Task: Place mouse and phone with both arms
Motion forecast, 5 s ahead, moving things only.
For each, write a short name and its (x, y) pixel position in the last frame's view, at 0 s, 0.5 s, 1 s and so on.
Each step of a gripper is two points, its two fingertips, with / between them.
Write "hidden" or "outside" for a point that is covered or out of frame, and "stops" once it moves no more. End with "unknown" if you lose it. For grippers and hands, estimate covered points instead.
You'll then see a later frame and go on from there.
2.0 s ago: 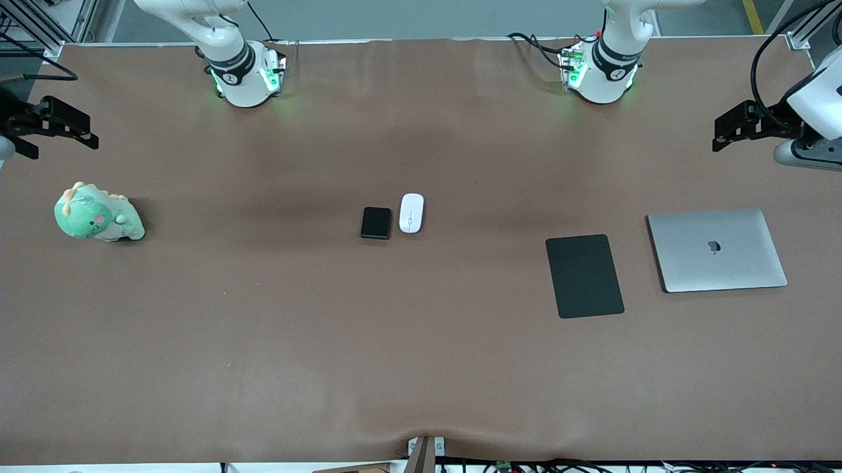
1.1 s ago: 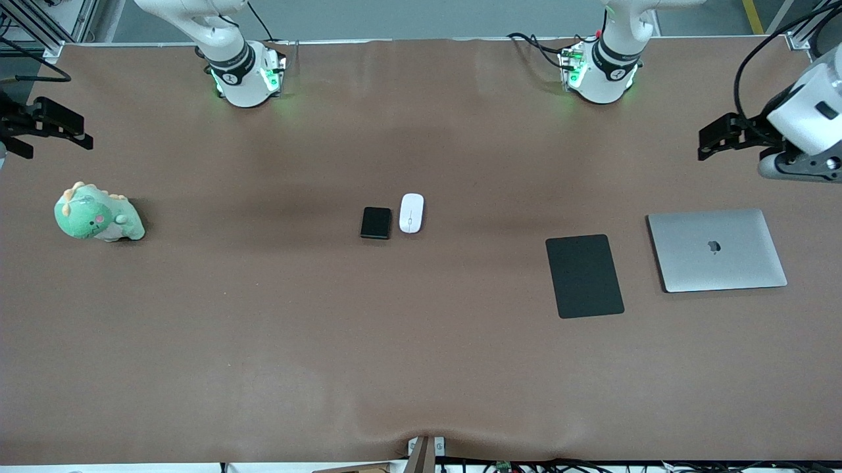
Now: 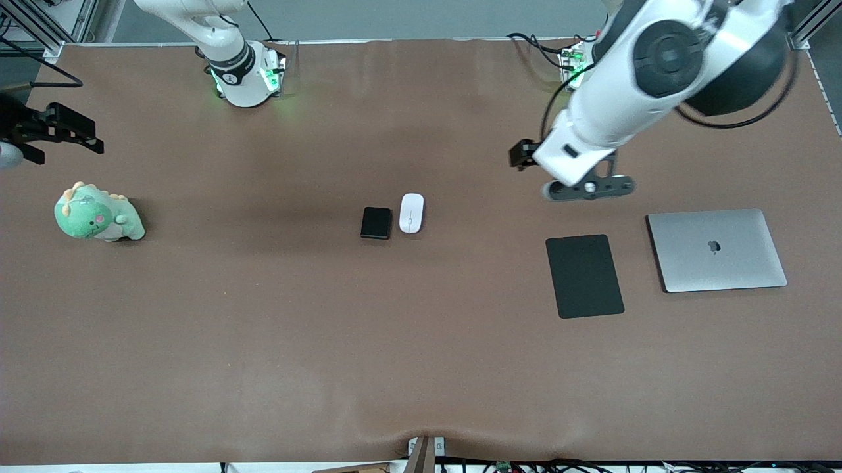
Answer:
white computer mouse: (412, 213) (412, 213) (412, 213) (412, 213) (412, 213) (412, 213) (412, 213) (412, 213) (414, 213) (417, 215) (429, 218)
robot's left gripper: (523, 166)/(571, 163) (443, 163)/(486, 160) (407, 175)/(447, 173) (400, 197)/(437, 196) (396, 209)/(431, 207) (396, 215)/(429, 212) (396, 217)/(428, 214) (396, 217)/(428, 214) (399, 218)/(426, 216) (404, 221)/(425, 219) (416, 224)/(438, 221)
robot's right gripper: (46, 159)/(101, 149) (57, 169)/(110, 159) (76, 187)/(125, 178) (87, 194)/(134, 185) (102, 193)/(147, 185) (132, 198)/(174, 196) (162, 195)/(203, 198) (182, 195)/(222, 199) (208, 197)/(247, 201) (228, 195)/(268, 200) (264, 200)/(303, 205)

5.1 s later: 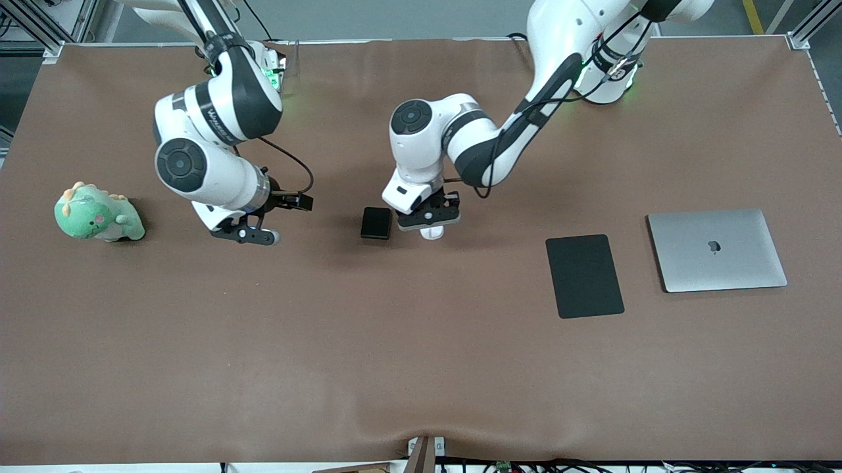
white computer mouse: (432, 218) (483, 238) (542, 257) (587, 268) (608, 272) (599, 277) (600, 284) (593, 288) stops
small black phone: (376, 223) (376, 223) (376, 223) (376, 223) (376, 223) (376, 223) (378, 223) (360, 233) (326, 243) (299, 239) (258, 232)
robot's left gripper: (420, 226)/(442, 222) (464, 249)/(487, 242) (531, 275)/(553, 264) (597, 284)/(621, 277) (597, 280)/(621, 278) (588, 284)/(610, 284) (589, 290)/(611, 292) (583, 294)/(604, 296) (578, 296)/(612, 299) (591, 294)/(628, 296) (613, 282)/(654, 284)
robot's right gripper: (269, 200)/(307, 205) (299, 208)/(336, 213) (331, 218)/(366, 220) (349, 222)/(383, 222) (356, 224)/(389, 223) (362, 223)/(394, 223) (365, 224)/(391, 223) (347, 228)/(374, 230) (314, 237)/(342, 243) (286, 235)/(313, 241) (248, 228)/(275, 232)

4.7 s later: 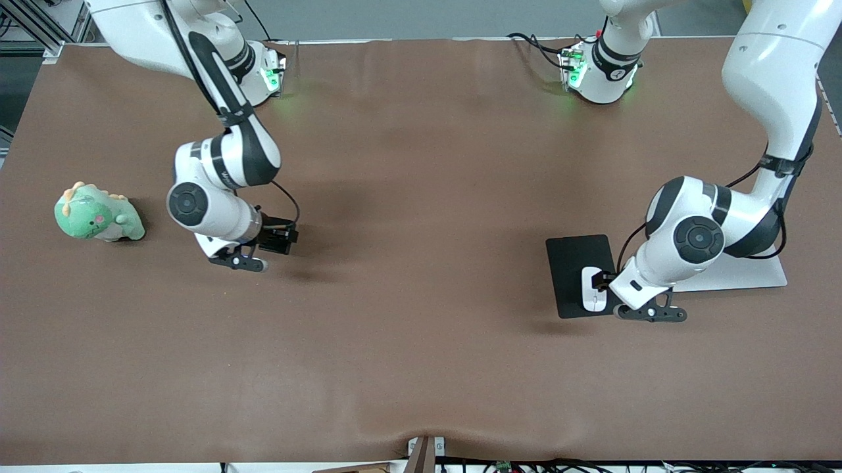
small black phone: (276, 235) (244, 230) (214, 226) (199, 222) stops
robot's left gripper: (601, 289)/(640, 291) (624, 279)/(666, 281) (638, 264)/(682, 265) (662, 247)/(708, 246) (675, 215)/(725, 214) (694, 177)/(747, 180) (714, 145)/(771, 151) (714, 145)/(772, 153) (716, 158)/(774, 165) stops
robot's right gripper: (266, 233)/(293, 238) (232, 227)/(259, 230) (203, 223)/(230, 225) (185, 220)/(211, 220) (186, 218)/(212, 219) (185, 219)/(211, 220) (173, 232)/(205, 232) (161, 255)/(195, 254) (153, 271)/(190, 266) (143, 297)/(184, 289) (88, 281)/(137, 268)

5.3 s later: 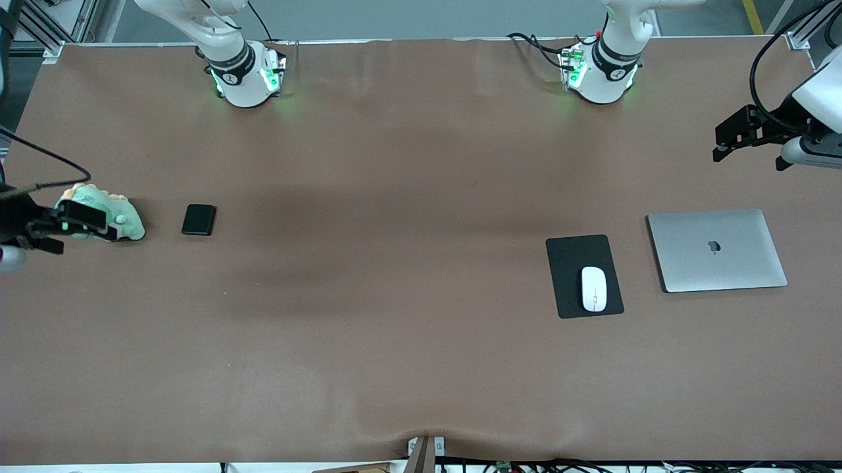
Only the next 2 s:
robot's right gripper: (66, 248)/(115, 235) (37, 183)/(90, 174) (44, 148)/(96, 145) (41, 147)/(95, 146) (26, 162)/(82, 162)

